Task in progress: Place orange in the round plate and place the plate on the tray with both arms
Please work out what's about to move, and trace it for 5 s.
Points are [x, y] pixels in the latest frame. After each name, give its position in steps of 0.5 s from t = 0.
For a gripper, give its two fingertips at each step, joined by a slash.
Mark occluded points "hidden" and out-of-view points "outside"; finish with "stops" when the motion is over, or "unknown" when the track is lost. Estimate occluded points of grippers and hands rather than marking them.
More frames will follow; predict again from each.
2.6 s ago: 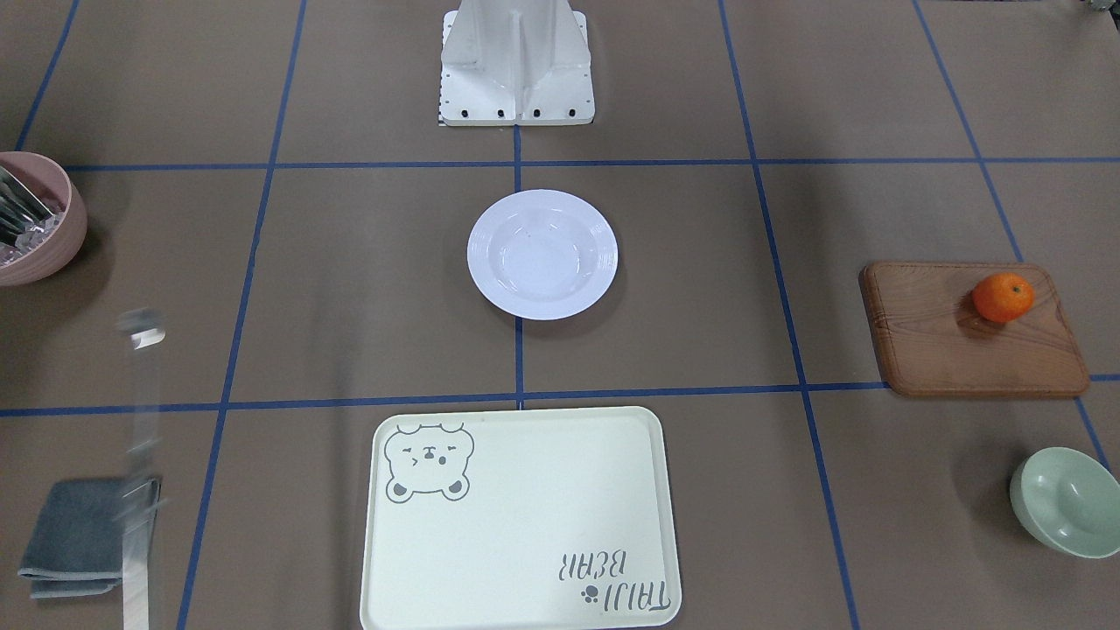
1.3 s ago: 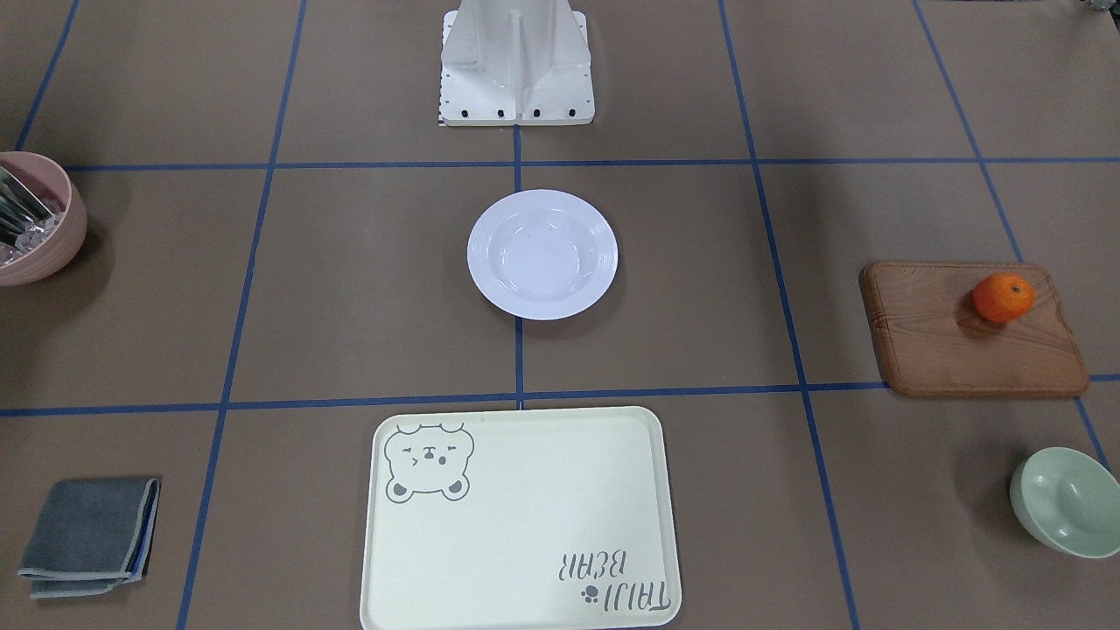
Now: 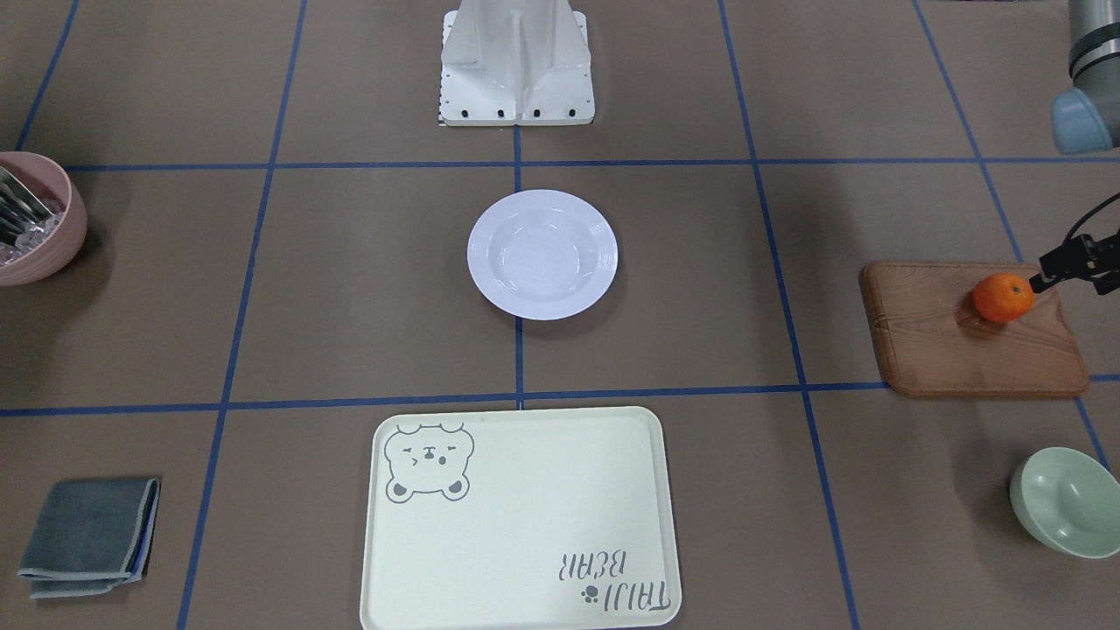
orange: [1003, 297] [1003, 297] [999, 299] [994, 301] [963, 305] [851, 307] [642, 263] [597, 259] [552, 256] [536, 256] [534, 255]
robot's left gripper: [1094, 291]/[1034, 288] [1055, 301]/[998, 298] [1037, 300]/[981, 298] [1024, 299]/[970, 296] [998, 311]/[952, 309] [864, 301]/[812, 306] [665, 252]/[617, 260] [580, 245]/[535, 253] [561, 256]/[517, 263] [575, 243]/[519, 249] [665, 283]/[603, 288]
robot's right gripper: outside outside outside outside outside outside [75, 321]/[6, 327] [193, 317]/[134, 324] [259, 308]/[205, 317] [297, 293]/[245, 306] [379, 275]/[331, 291]

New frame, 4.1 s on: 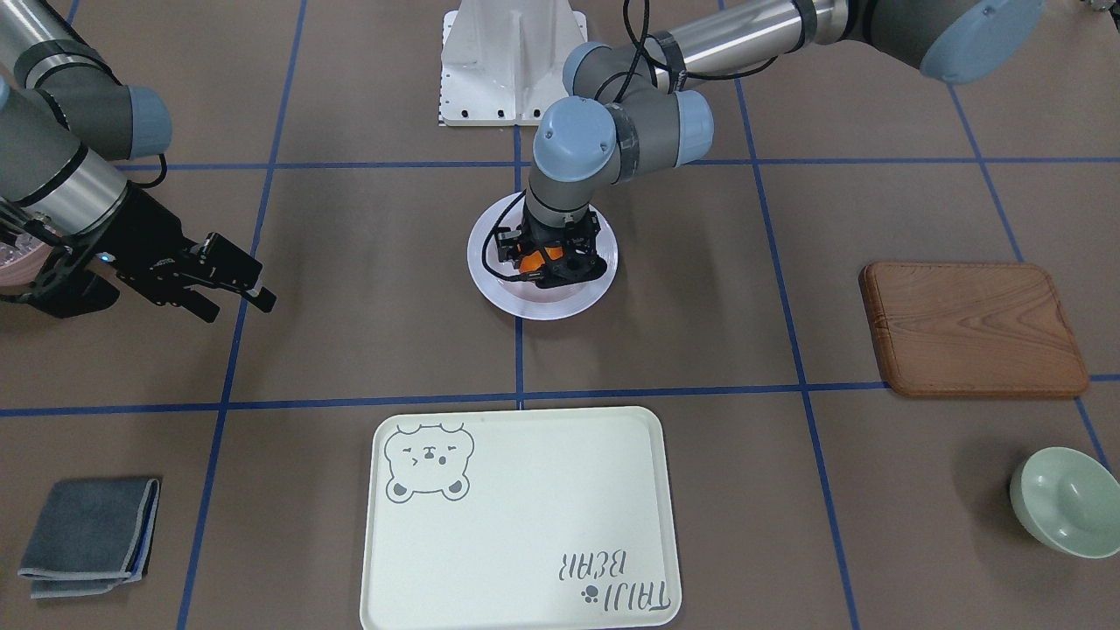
orange: [539, 256] [534, 256] [534, 255] [534, 254] [534, 254] [534, 254] [536, 254] [539, 255] [543, 256] [564, 270] [584, 300]
white round plate: [543, 254] [543, 254] [543, 254] [543, 254] [543, 254] [543, 254] [544, 254] [548, 255] [551, 256] [567, 266] [574, 288]
robot's left gripper: [560, 254]/[517, 261] [592, 246]/[534, 249] [705, 302]/[642, 310] [832, 356]/[765, 368] [870, 369]/[804, 383] [895, 369]/[829, 384] [945, 368]/[876, 380] [1015, 358]/[942, 366] [1068, 354]/[991, 361] [1100, 352]/[1021, 358] outside/[1050, 347]
robot's right gripper: [269, 304]/[216, 314] [315, 288]/[263, 301] [406, 266]/[362, 284] [458, 251]/[420, 266] [485, 247]/[448, 260] [503, 233]/[466, 246] [512, 233]/[475, 246] [519, 240]/[482, 253] [521, 245]/[488, 255] [518, 252]/[511, 254] [531, 254]/[528, 255]

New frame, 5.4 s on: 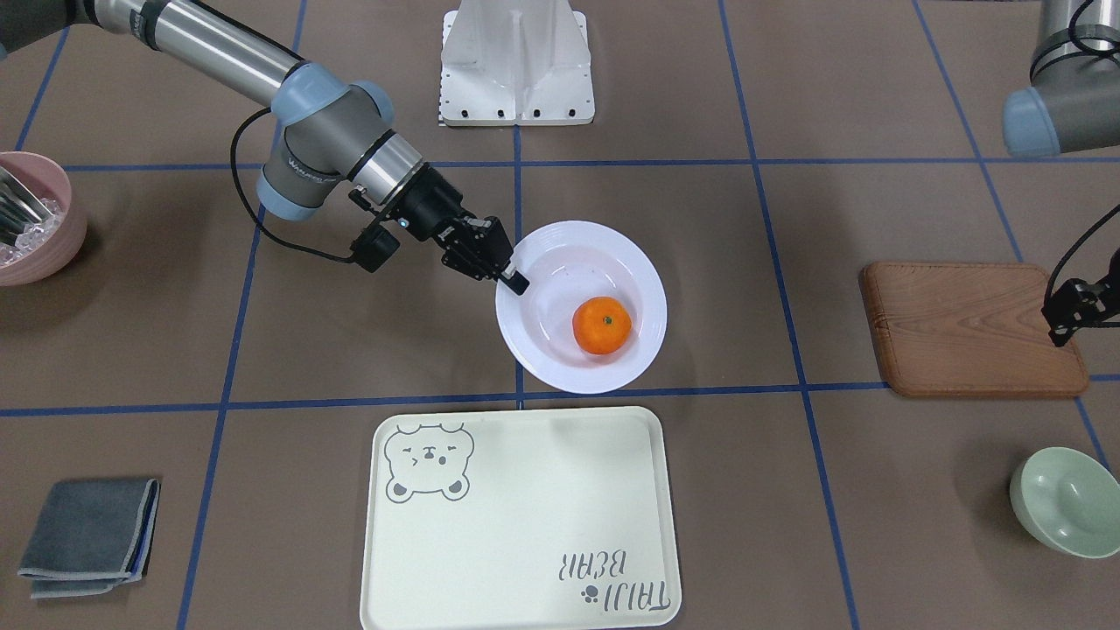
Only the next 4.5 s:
orange: [602, 326] [577, 401] [553, 476] [530, 540] [518, 534] stops
white round plate: [581, 306] [558, 380] [534, 455] [513, 518] [504, 516] stops
robot's left gripper: outside/[1059, 341] outside/[1064, 338] outside/[1064, 338] outside/[1069, 337] outside/[1072, 331] outside/[1076, 308] outside/[1079, 280] outside/[1082, 228] outside outside
robot's right gripper: [523, 291]/[520, 293] [476, 406]/[473, 405] [456, 474]/[454, 472] [463, 483]/[448, 477] [374, 474]/[315, 462] [132, 425]/[51, 426] outside outside outside outside

